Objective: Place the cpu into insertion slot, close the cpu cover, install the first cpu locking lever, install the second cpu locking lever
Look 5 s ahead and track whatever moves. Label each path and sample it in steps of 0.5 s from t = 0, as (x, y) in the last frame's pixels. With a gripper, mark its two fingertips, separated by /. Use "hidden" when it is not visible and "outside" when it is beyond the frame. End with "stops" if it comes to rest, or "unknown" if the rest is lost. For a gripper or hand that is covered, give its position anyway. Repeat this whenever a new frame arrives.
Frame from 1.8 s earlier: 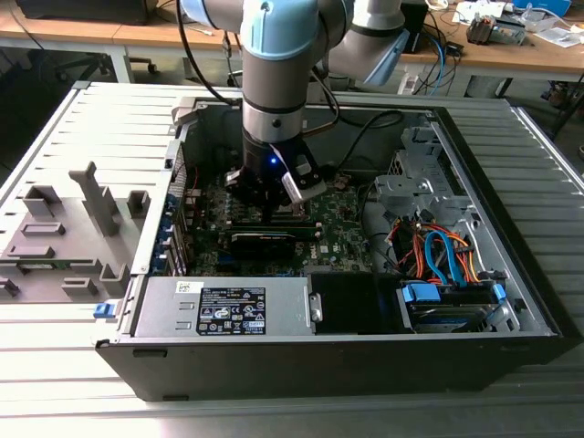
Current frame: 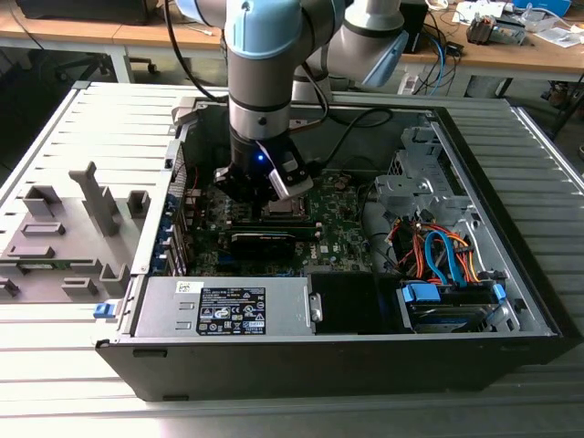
gripper: (258, 215)/(257, 215) (256, 215)/(255, 215) (255, 216)/(255, 216) (255, 216)/(255, 216) (255, 216)/(255, 216) (255, 216)/(255, 216) (255, 215)/(255, 215) (255, 215)/(255, 215) (255, 212)/(255, 212) (255, 204)/(255, 204) (255, 197)/(255, 197)

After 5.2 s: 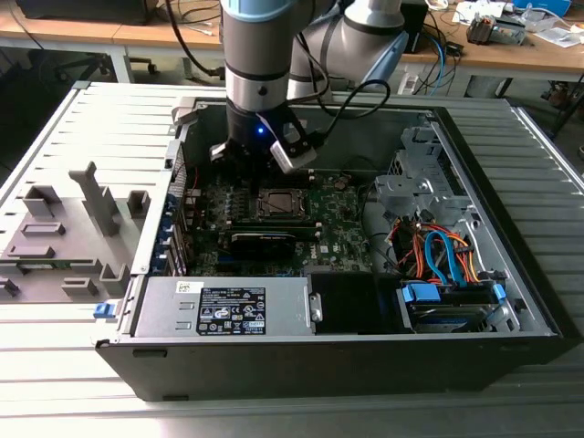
gripper: (255, 193)/(255, 193) (255, 191)/(255, 191) (256, 195)/(256, 195) (260, 194)/(259, 194) (264, 196)/(263, 196) (263, 200)/(263, 200) (263, 204)/(262, 204) (259, 207)/(259, 207) (259, 212)/(259, 212) (258, 214)/(257, 214) (256, 217)/(256, 217)

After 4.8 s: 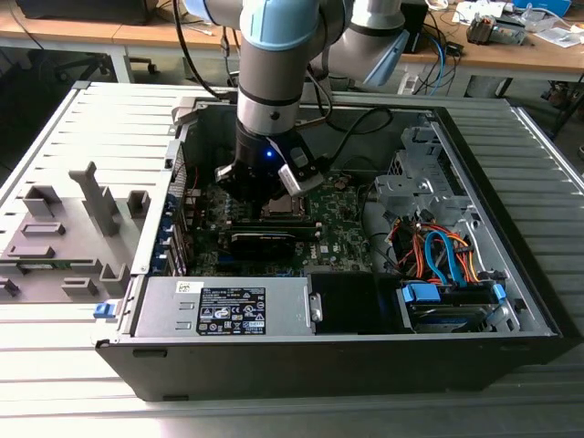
gripper: (257, 216)/(256, 216) (256, 220)/(256, 220) (255, 220)/(254, 220) (255, 218)/(254, 218) (255, 217)/(254, 217) (255, 217)/(254, 217) (255, 215)/(254, 215) (255, 214)/(254, 214) (254, 203)/(254, 203) (254, 191)/(254, 191) (254, 178)/(254, 178)

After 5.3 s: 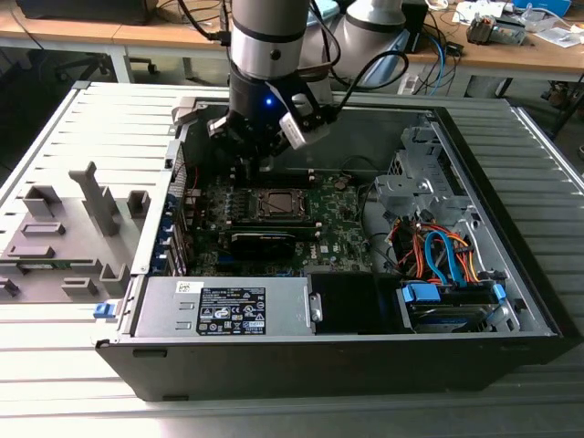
gripper: (254, 176)/(253, 176) (253, 184)/(253, 184) (263, 184)/(262, 184) (266, 185)/(266, 185) (266, 185)/(266, 185) (266, 186)/(265, 186) (270, 187)/(270, 187) (286, 192)/(286, 192) (298, 197)/(297, 197) (297, 200)/(297, 200) (295, 204)/(295, 204)

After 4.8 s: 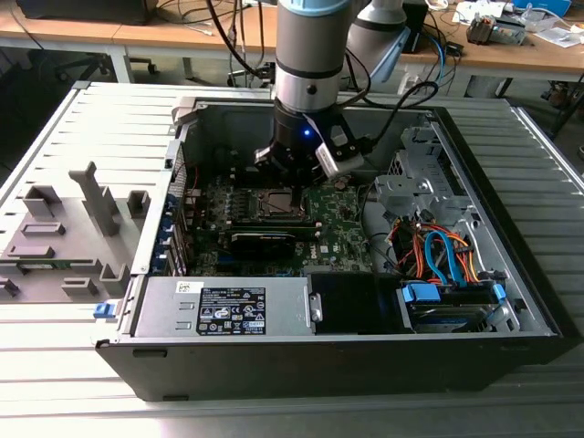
gripper: (296, 203)/(296, 203) (295, 207)/(294, 207) (294, 211)/(294, 211) (293, 215)/(293, 215) (286, 216)/(285, 216) (278, 216)/(278, 216) (269, 216)/(269, 216) (264, 218)/(263, 218) (261, 221)/(261, 221) (257, 222)/(256, 222) (256, 222)/(255, 222)

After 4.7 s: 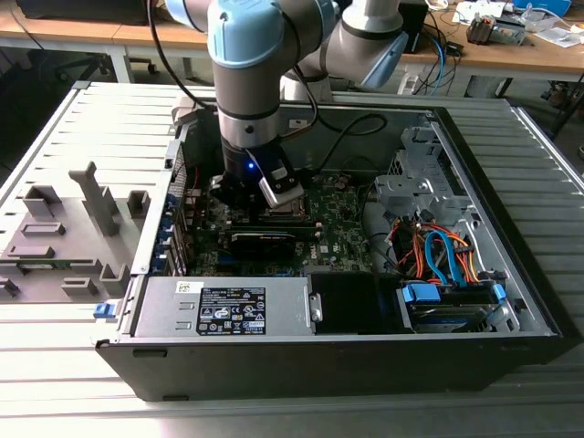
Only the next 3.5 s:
gripper: (256, 223)/(256, 223) (256, 222)/(255, 222) (256, 220)/(255, 220) (256, 219)/(255, 219) (256, 221)/(255, 221) (256, 219)/(256, 220) (262, 218)/(262, 218) (277, 218)/(276, 218)

